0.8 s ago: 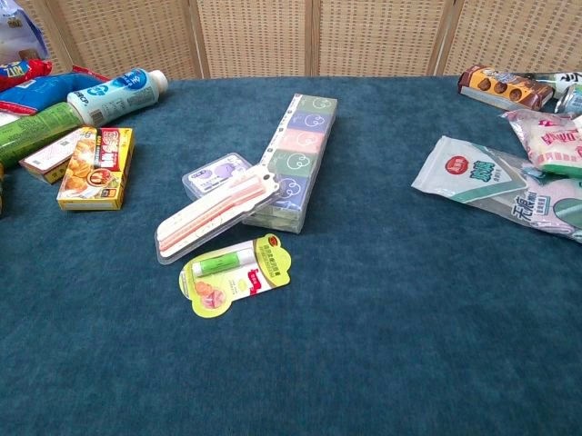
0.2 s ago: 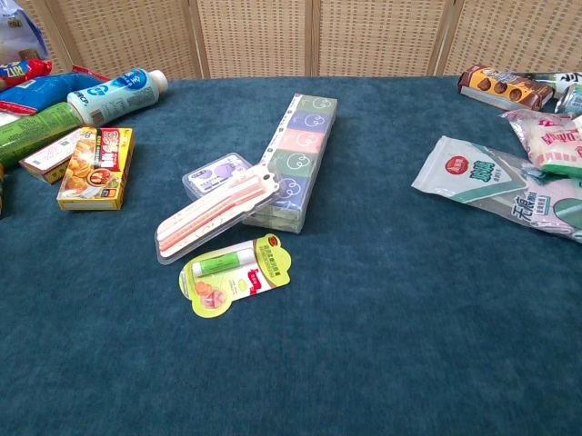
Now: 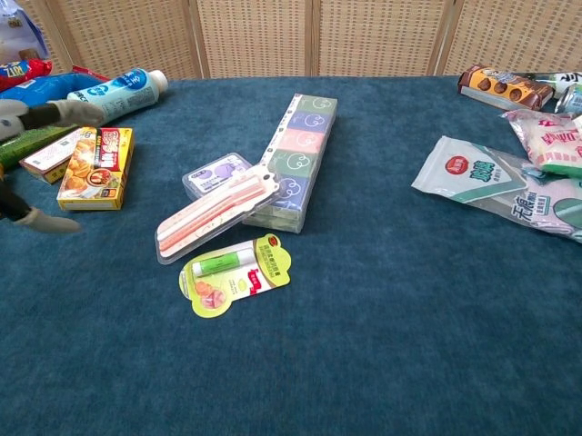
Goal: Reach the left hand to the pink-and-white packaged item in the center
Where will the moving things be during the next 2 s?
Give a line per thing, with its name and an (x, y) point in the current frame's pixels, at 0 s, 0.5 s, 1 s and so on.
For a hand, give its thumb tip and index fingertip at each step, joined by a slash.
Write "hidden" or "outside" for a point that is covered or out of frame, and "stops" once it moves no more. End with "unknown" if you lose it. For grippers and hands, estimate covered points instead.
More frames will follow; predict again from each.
pink-and-white toothbrush pack: (217, 213) (217, 213) (214, 213) (182, 181) (128, 92)
small purple plastic box: (220, 183) (220, 183) (218, 185) (205, 212) (201, 217)
five-fingered robot hand: (80, 228)/(103, 117) (199, 243)/(216, 144) (226, 240)/(238, 171) (216, 208)/(210, 128) (172, 127)/(157, 31)

